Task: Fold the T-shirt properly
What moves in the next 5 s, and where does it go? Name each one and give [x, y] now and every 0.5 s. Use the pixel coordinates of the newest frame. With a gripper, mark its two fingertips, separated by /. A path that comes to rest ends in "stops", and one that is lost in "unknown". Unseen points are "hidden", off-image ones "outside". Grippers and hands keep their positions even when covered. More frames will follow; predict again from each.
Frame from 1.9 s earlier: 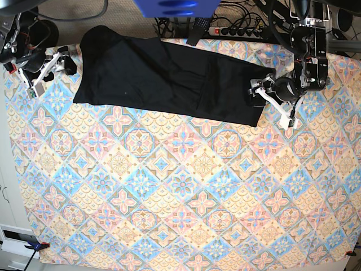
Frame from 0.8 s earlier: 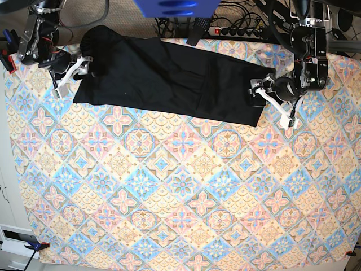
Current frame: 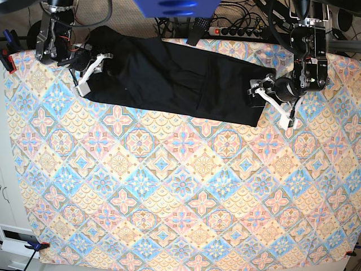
black T-shirt: [170, 78] [159, 84] [138, 93] [146, 100] [171, 96] [182, 96] [183, 99] [176, 103] [183, 100] stops
robot's left gripper: [268, 98]/[247, 98] [268, 102]/[246, 102] [274, 103]/[260, 104] [270, 97]/[264, 97] [266, 91]/[260, 92] [262, 91]/[257, 92] [262, 91]/[257, 92] [263, 93]/[257, 94] stops
robot's right gripper: [120, 62]/[114, 63] [100, 77]/[99, 78] [72, 94]/[71, 94] [80, 103]/[79, 104] [145, 96]/[144, 97] [188, 99]/[185, 103] [184, 106]/[175, 119] [171, 128]/[160, 139] [205, 90]/[198, 105] [164, 118]/[157, 133] [137, 97]/[129, 111]

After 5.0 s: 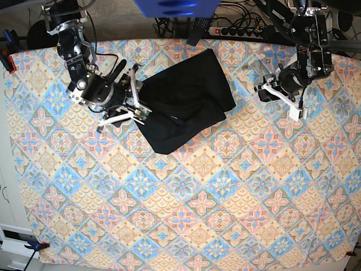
robot's left gripper: [264, 94]/[258, 95] [264, 95]/[258, 96] [264, 95]/[258, 96] [264, 94]/[258, 95] [263, 94]/[258, 95] [263, 94]/[258, 95] [263, 95]/[258, 96] [263, 95]/[258, 96] [263, 94]/[258, 95] [264, 94]/[258, 95] [260, 109]/[254, 109]
robot's right gripper: [137, 97]/[129, 111] [142, 95]/[133, 108] [150, 88]/[142, 102] [150, 101]/[144, 110] [147, 103]/[145, 106] [151, 93]/[144, 105] [149, 91]/[142, 102] [153, 102]/[151, 105] [183, 84]/[182, 87] [188, 82]/[186, 94] [141, 124]/[133, 134]

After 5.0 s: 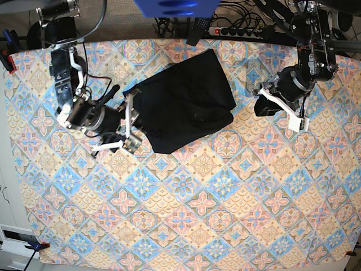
black T-shirt: [183, 100] [183, 100] [183, 100] [183, 100] [183, 100] [183, 100] [183, 100] [182, 99] [182, 97] [181, 91] [183, 88]
robot's left gripper: [260, 109]/[254, 109] [252, 117]/[246, 118] [260, 117]/[254, 118] [220, 122]/[214, 123] [228, 108]/[218, 109] [239, 100]/[221, 106] [216, 89]/[198, 94] [194, 77]/[192, 77] [184, 68]/[184, 68] [195, 56]/[194, 56] [214, 52]/[199, 51]
robot's right gripper: [141, 124]/[133, 134] [176, 89]/[172, 97] [188, 90]/[186, 99] [141, 130]/[136, 138] [140, 125]/[135, 133] [140, 125]/[135, 133] [140, 126]/[135, 133] [140, 125]/[135, 133] stops

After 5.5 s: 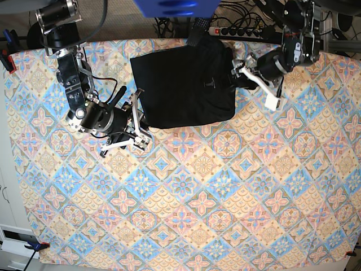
black T-shirt: [185, 84] [184, 84] [174, 85] [184, 89] [186, 91] [187, 93] [186, 94] [182, 94] [181, 101] [180, 104] [180, 104]
robot's left gripper: [240, 82]/[222, 82] [222, 98]/[204, 100] [202, 100]/[200, 100] [215, 107]/[213, 108] [232, 105]/[215, 105] [216, 72]/[212, 71] [205, 54]/[203, 53] [212, 76]/[210, 76] [210, 114]/[208, 113] [211, 134]/[209, 133] [226, 112]/[224, 112]
robot's right gripper: [141, 123]/[136, 130] [141, 123]/[136, 130] [141, 123]/[136, 130] [141, 124]/[136, 131] [140, 124]/[135, 131] [138, 133]/[135, 137] [163, 133]/[161, 136] [154, 114]/[151, 117] [134, 90]/[132, 94] [112, 100]/[109, 103] [147, 88]/[145, 92]

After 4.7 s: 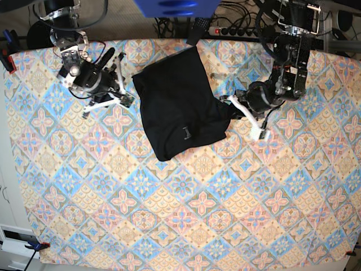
black T-shirt: [180, 104] [179, 105] [175, 106] [177, 106] [172, 108] [156, 113] [117, 121] [99, 123] [95, 123] stops
robot's left gripper: [229, 112]/[227, 112] [208, 119]/[206, 119] [201, 140]/[199, 140] [266, 120]/[264, 121] [277, 114]/[275, 115] [275, 113]/[274, 113] [275, 113]/[273, 113] [275, 113]/[273, 113] [264, 111]/[262, 112] [262, 72]/[260, 73] [265, 26]/[263, 27]
robot's right gripper: [118, 90]/[115, 93] [154, 87]/[152, 91] [184, 85]/[183, 89] [207, 109]/[205, 113] [212, 88]/[210, 91] [178, 106]/[175, 108] [142, 114]/[139, 117] [126, 125]/[124, 128] [112, 109]/[109, 112] [68, 62]/[66, 63] [57, 17]/[55, 18]

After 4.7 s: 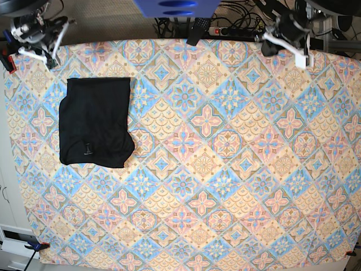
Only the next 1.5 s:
robot's left gripper: [263, 50]/[262, 50] [272, 11]/[270, 11] outside [237, 4]/[235, 3]
robot's right gripper: [55, 42]/[53, 43] outside outside outside

